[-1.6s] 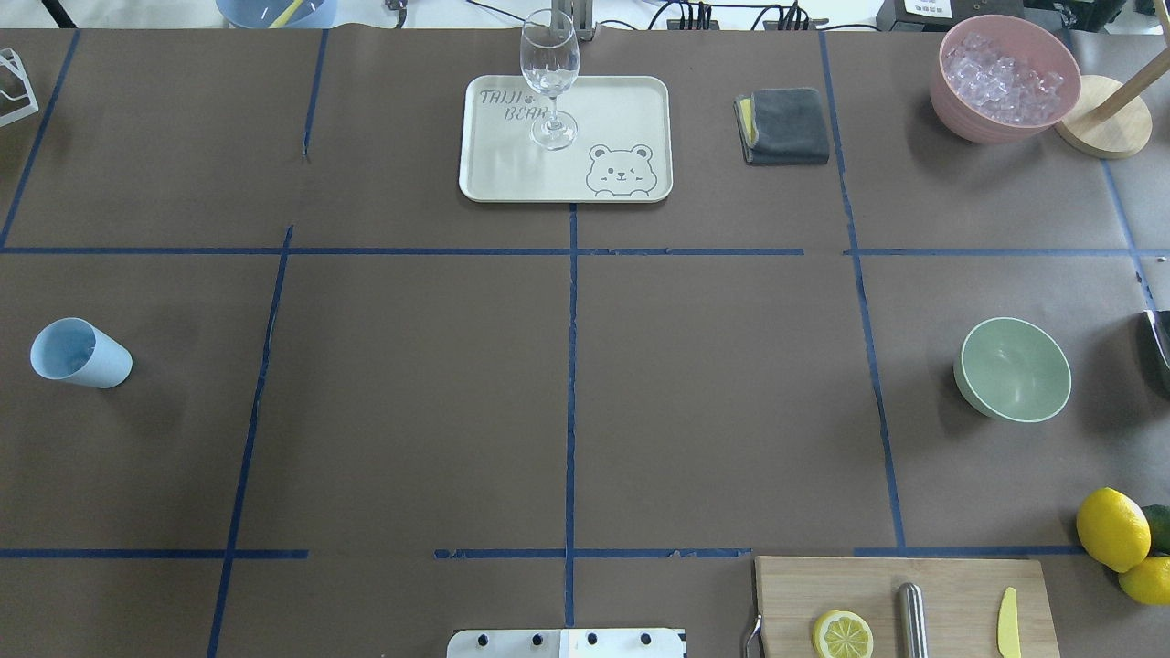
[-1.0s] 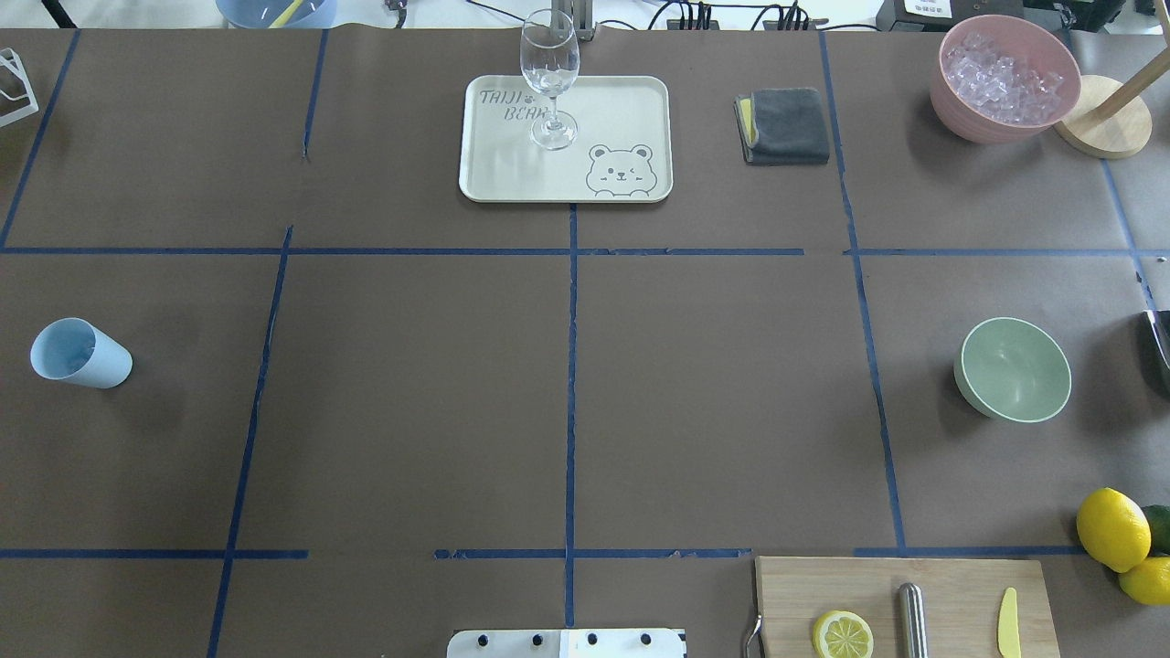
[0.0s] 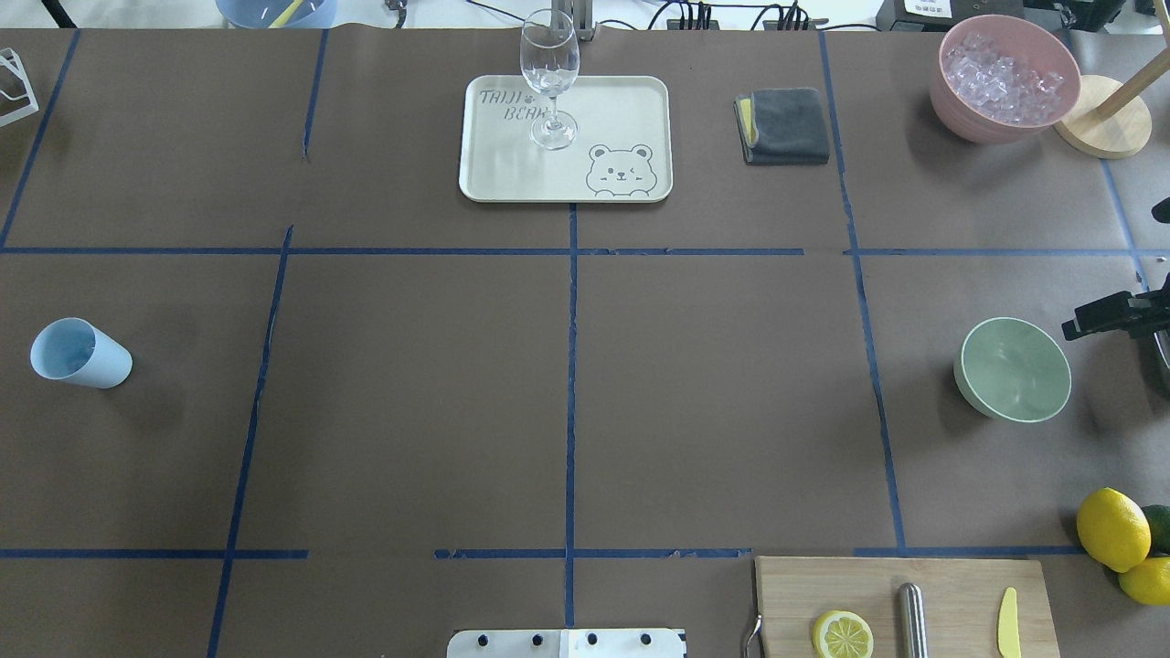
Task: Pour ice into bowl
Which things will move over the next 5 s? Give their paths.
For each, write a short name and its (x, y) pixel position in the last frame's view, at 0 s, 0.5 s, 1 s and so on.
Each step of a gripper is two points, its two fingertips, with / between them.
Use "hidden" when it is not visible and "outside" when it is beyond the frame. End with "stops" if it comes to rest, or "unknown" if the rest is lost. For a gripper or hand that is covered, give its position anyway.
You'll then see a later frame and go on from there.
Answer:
green bowl: (1013, 369) (1013, 369) (1013, 369) (971, 355) (792, 339) (624, 348) (545, 369) (481, 385) stops
robot's left gripper: outside outside outside outside outside outside outside outside outside outside outside/(61, 345)
robot's right gripper: (1068, 333)/(1128, 331) (1033, 352)/(1092, 356) (1024, 374)/(1065, 376) (1012, 370)/(1015, 371) (835, 345)/(837, 346) (605, 381)/(608, 382) (529, 394)/(532, 396) (524, 412)/(527, 413) (486, 386)/(527, 406) (523, 313)/(588, 352) (566, 300)/(631, 340)

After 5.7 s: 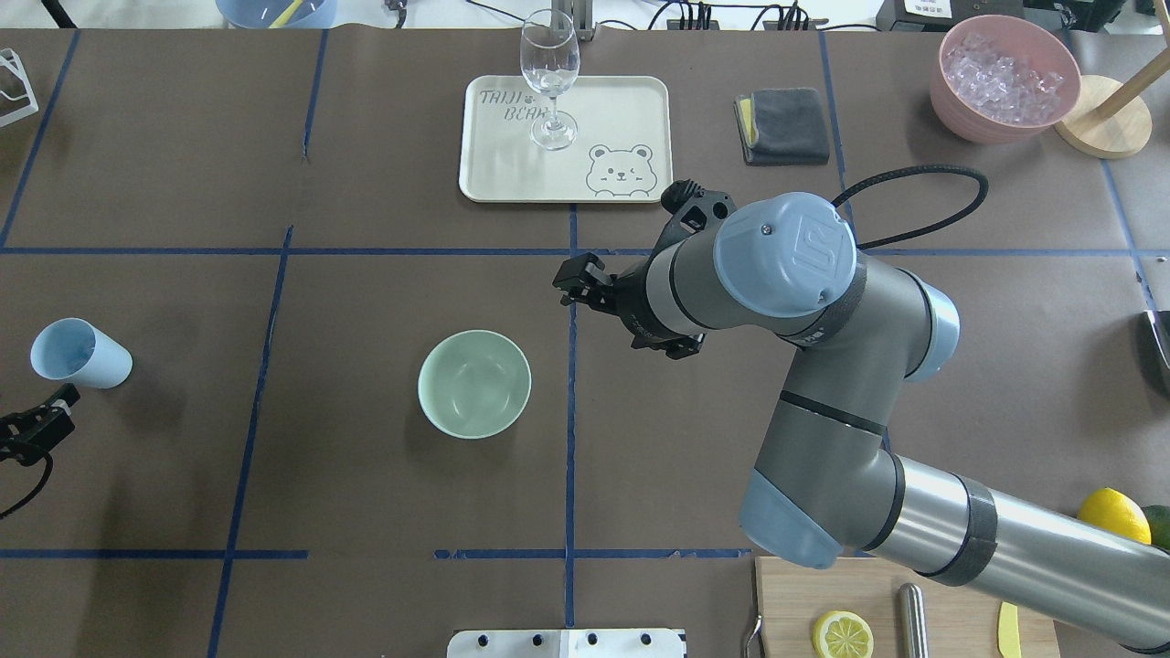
light blue cup: (80, 353) (80, 353) (80, 353) (80, 353) (80, 353) (80, 353) (79, 352) (79, 345) (83, 332) (159, 298) (264, 323)
robot's left gripper: outside/(71, 388) outside/(71, 395) (30, 393)/(100, 393) (58, 392)/(128, 393) (47, 378)/(118, 378) (57, 358)/(128, 356) (56, 348)/(126, 345) (63, 344)/(128, 341) (79, 326)/(131, 325) (155, 285)/(209, 291) (273, 287)/(329, 310)
robot's right gripper: (569, 296)/(634, 336) (596, 238)/(661, 283) (608, 231)/(672, 277) (610, 232)/(675, 278) (614, 235)/(678, 281) (614, 235)/(678, 281) (614, 235)/(677, 281) (614, 234)/(678, 280) (613, 234)/(677, 280) (615, 231)/(678, 278) (630, 236)/(693, 282)

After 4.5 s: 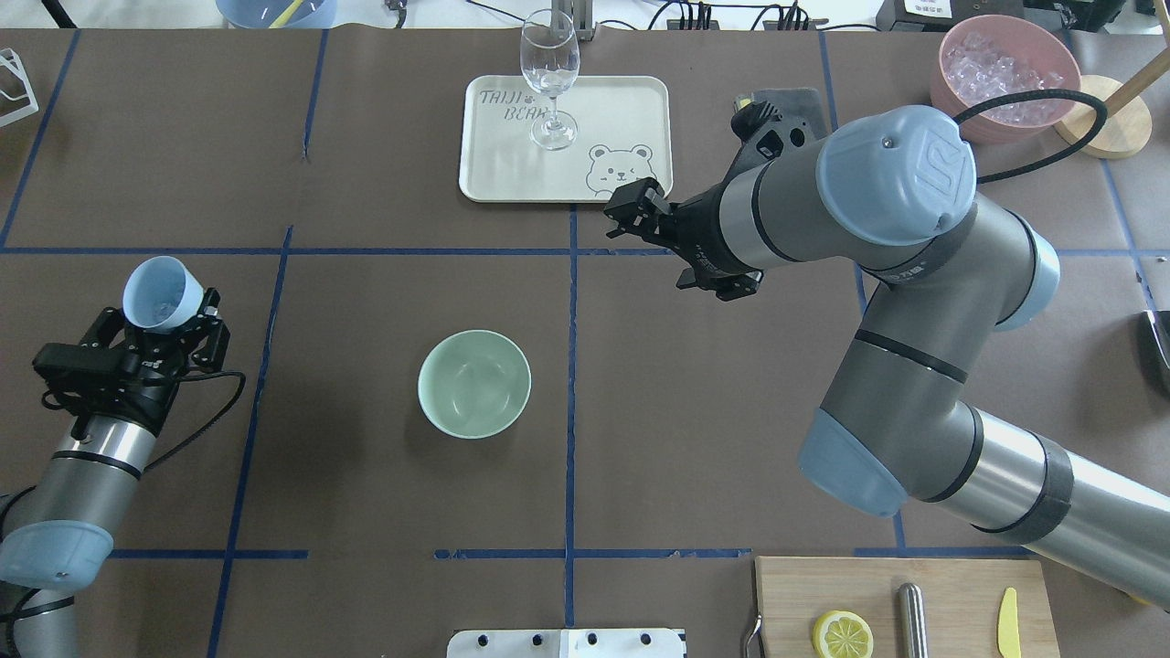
light blue cup: (165, 296) (271, 325) (367, 348) (412, 355) (414, 359) (419, 358) (419, 354) (414, 350) (401, 350) (366, 348) (295, 342)
clear ice cubes: hidden hidden (364, 353) hidden hidden (477, 387) stops
robot's left gripper: (162, 282)/(217, 289) (282, 290)/(338, 315) (341, 314)/(387, 345) (404, 313)/(426, 349) (417, 319)/(416, 355) (431, 322)/(418, 356) (430, 318)/(413, 351) (424, 313)/(407, 346) (410, 313)/(406, 350) (337, 322)/(368, 361) (270, 343)/(325, 360)
robot's right gripper: (615, 231)/(679, 277) (631, 236)/(694, 282) (654, 237)/(716, 282) (672, 225)/(733, 272) (679, 224)/(739, 270) (688, 229)/(748, 275) (695, 234)/(754, 280) (695, 235)/(755, 281) (693, 236)/(753, 281) (687, 234)/(748, 277) (683, 235)/(746, 273)

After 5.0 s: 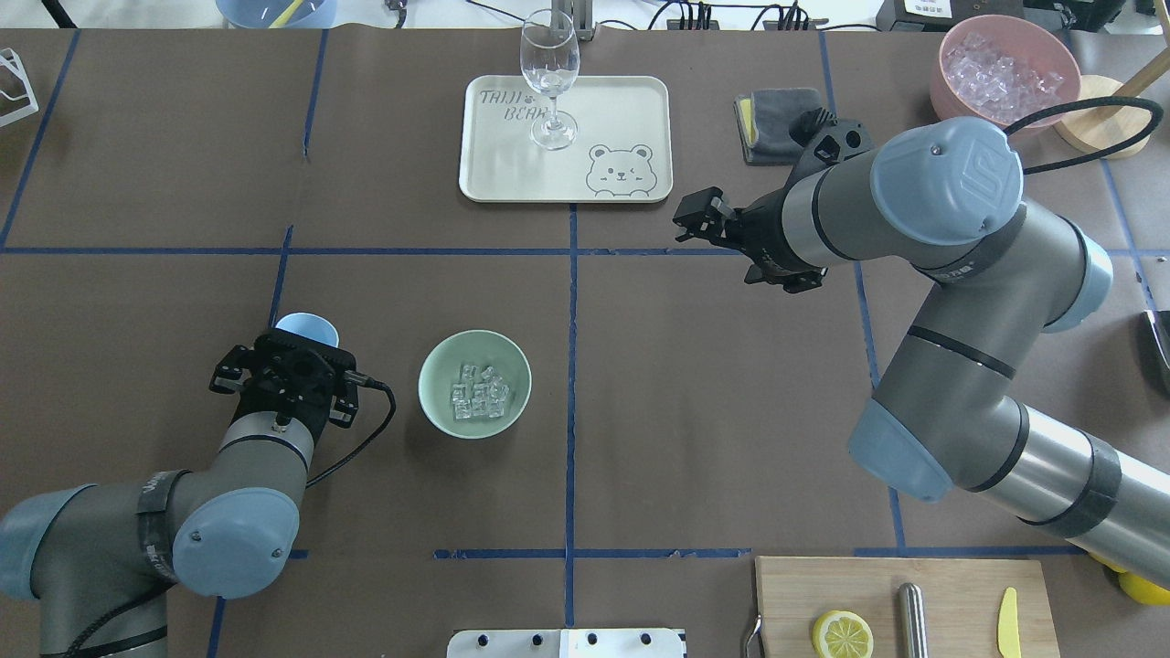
light blue cup: (303, 344) (197, 326) (109, 332) (79, 335) (71, 336) (70, 337) (72, 337) (71, 341) (70, 349) stops
robot's left gripper: (274, 342)/(328, 361) (186, 326)/(247, 329) (99, 333)/(155, 331) (37, 331)/(91, 326) (59, 330)/(112, 325) (65, 332)/(118, 328) (65, 331)/(117, 326) (41, 331)/(115, 325) (30, 345)/(105, 342) (45, 371)/(116, 376) (25, 409)/(93, 429)
robot's right gripper: (683, 235)/(746, 273) (674, 234)/(738, 271) (671, 236)/(735, 273) (669, 238)/(733, 275) (666, 243)/(730, 280) (663, 249)/(727, 285) (661, 250)/(726, 286) (661, 251)/(726, 288) (660, 254)/(724, 291) (658, 256)/(722, 294) (638, 267)/(702, 306)

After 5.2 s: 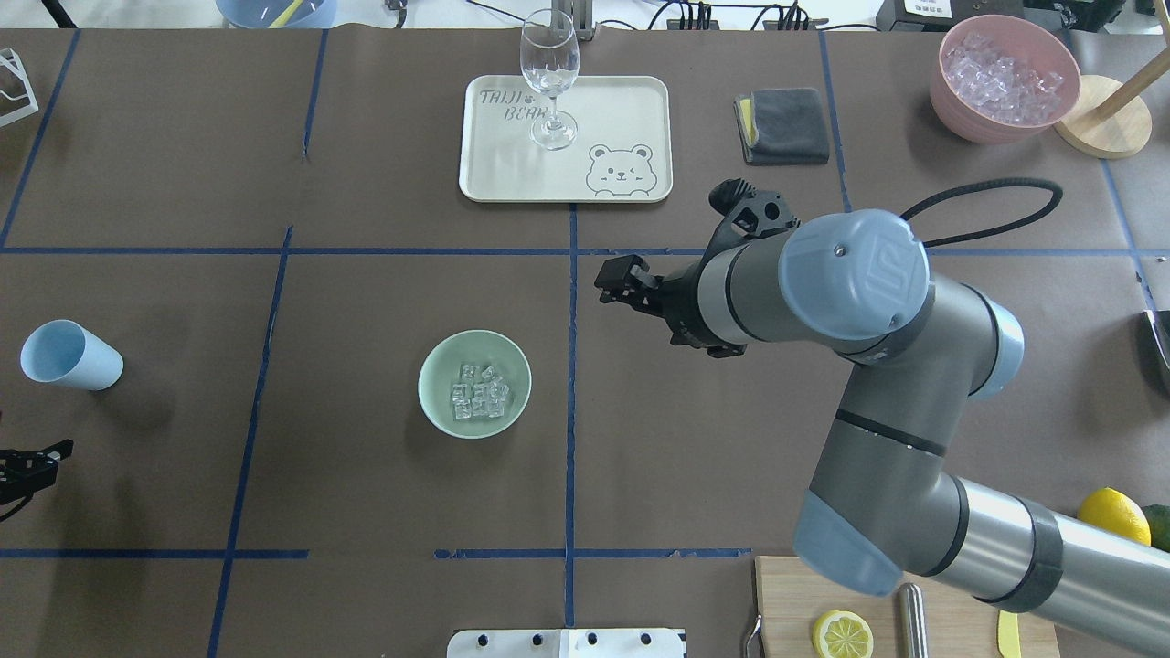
green bowl: (473, 384) (473, 384) (473, 384) (473, 384) (473, 384) (482, 355) (591, 336) (740, 346) (843, 359) (946, 372) (982, 377)
clear ice cubes: (479, 391) (479, 391) (479, 391) (479, 391) (479, 391) (485, 368) (587, 353) (729, 364) (828, 375) (927, 387) (962, 391)
robot's left gripper: outside/(66, 444) outside outside outside outside outside outside outside outside stops
robot's right gripper: (607, 297)/(672, 335) (547, 352)/(614, 386) (508, 383)/(576, 407) (500, 396)/(563, 412) (514, 402)/(539, 408) (518, 380)/(521, 381) (639, 352)/(643, 353) (839, 351)/(842, 351) (978, 371)/(981, 371) (1014, 379)/(1017, 379) (1021, 380)/(1024, 380)

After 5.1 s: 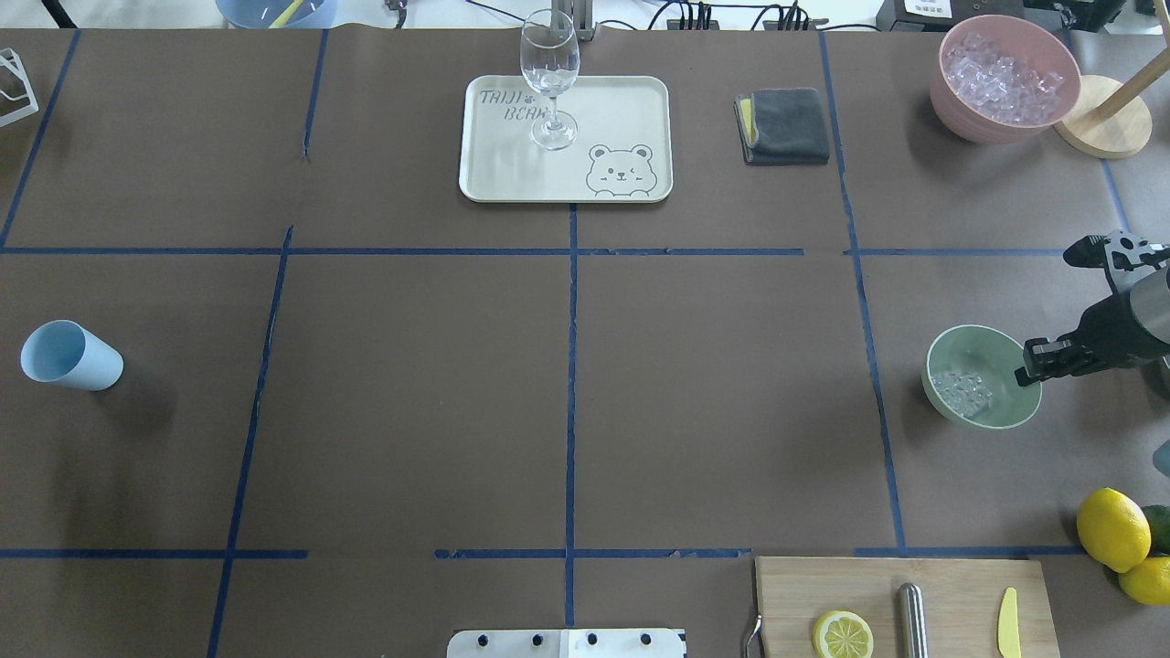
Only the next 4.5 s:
robot's right gripper: (1020, 379)/(1023, 379) (1021, 355)/(1057, 357) (1099, 304)/(1158, 310) outside outside outside outside outside outside outside

